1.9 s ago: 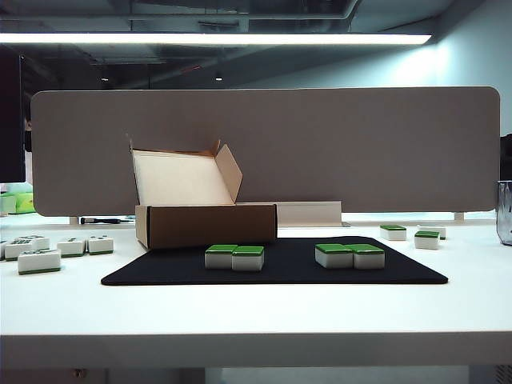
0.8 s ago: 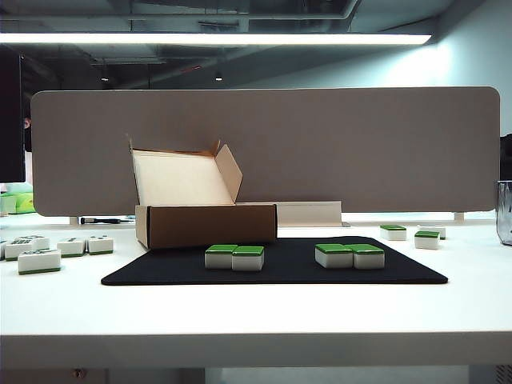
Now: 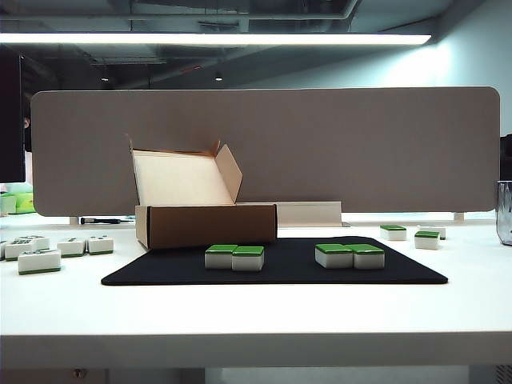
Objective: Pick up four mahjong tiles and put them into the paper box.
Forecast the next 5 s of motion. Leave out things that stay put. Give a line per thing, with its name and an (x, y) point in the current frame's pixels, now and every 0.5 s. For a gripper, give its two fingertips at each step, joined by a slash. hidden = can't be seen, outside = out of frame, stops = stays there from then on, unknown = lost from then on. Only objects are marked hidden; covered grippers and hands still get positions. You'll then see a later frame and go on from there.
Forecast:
robot's left gripper: outside outside outside outside outside (67, 65)/(76, 63) (150, 123)/(158, 122) (191, 147)/(199, 146) (212, 191)/(222, 190) (200, 220)/(260, 210) (209, 254)/(272, 253)

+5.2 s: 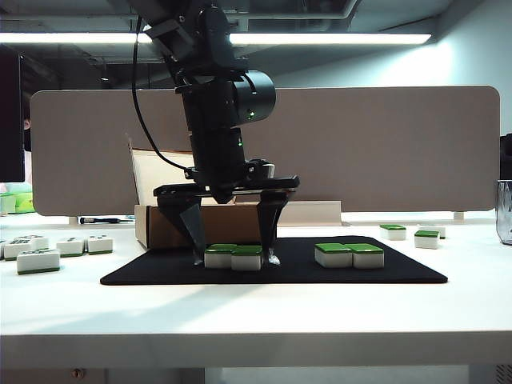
green and white mahjong tile: (220, 257) (215, 254) (209, 163) (179, 187) (175, 213) hidden hidden hidden hidden hidden hidden
green and white mahjong tile: (248, 258) (243, 256) (233, 164) (201, 188) (195, 214) hidden hidden hidden hidden hidden hidden
robot's left gripper: (206, 259)/(268, 261) (212, 258)/(260, 260) (199, 164)/(241, 166) (174, 192)/(212, 195) (163, 214)/(203, 219) (155, 224)/(197, 228) (173, 215)/(213, 216) (172, 233)/(213, 235) (171, 233)/(217, 235) (214, 172)/(259, 167) (297, 187)/(352, 181)

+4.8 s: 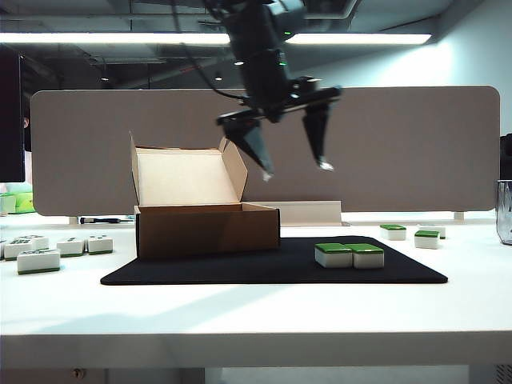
green and white mahjong tile: (334, 256) (334, 256) (334, 256) (332, 255) (323, 254) (297, 176) (215, 163) (194, 198) hidden hidden hidden
green and white mahjong tile: (366, 256) (366, 256) (366, 256) (363, 256) (353, 255) (323, 175) (237, 162) (214, 198) hidden hidden hidden
robot's left gripper: (270, 175)/(319, 169) (310, 218)/(379, 209) (308, 233)/(377, 225) (313, 254)/(384, 248) (310, 260)/(365, 265) (311, 183)/(360, 182) (196, 170)/(235, 170) (190, 216)/(226, 218) (183, 233)/(227, 234) (182, 227)/(225, 231) (113, 113)/(158, 126)

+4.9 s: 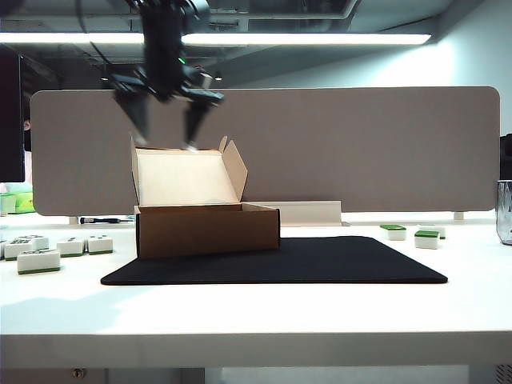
robot's left gripper: (138, 138)/(181, 150) (75, 20)/(124, 29) outside outside outside outside outside outside outside stops

